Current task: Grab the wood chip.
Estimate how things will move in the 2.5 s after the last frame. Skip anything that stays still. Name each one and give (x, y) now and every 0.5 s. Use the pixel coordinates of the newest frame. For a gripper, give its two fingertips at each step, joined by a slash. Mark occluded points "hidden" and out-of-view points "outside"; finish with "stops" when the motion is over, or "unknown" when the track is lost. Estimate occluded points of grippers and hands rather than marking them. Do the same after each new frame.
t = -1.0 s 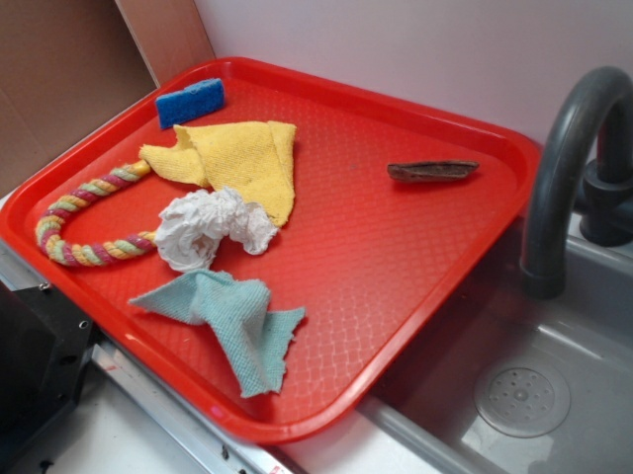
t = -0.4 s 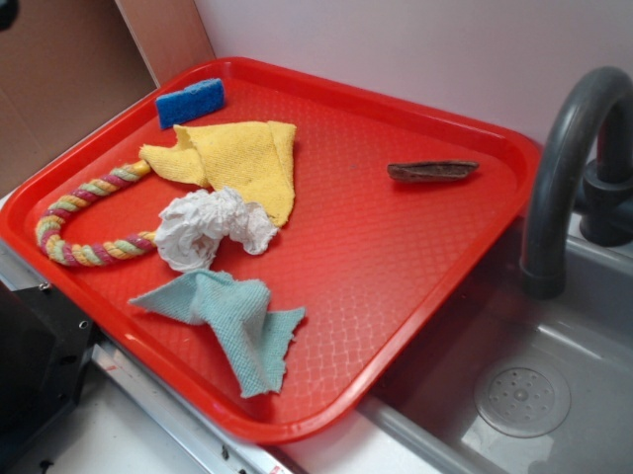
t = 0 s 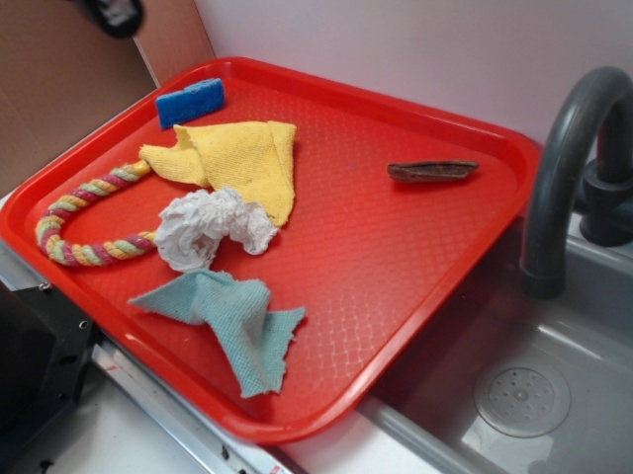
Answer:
robot's right gripper: outside/(130, 18) (275, 17)/(298, 62) (378, 74)/(398, 117) (419, 135)/(434, 179) (428, 162)/(443, 207) (433, 171)/(442, 197)

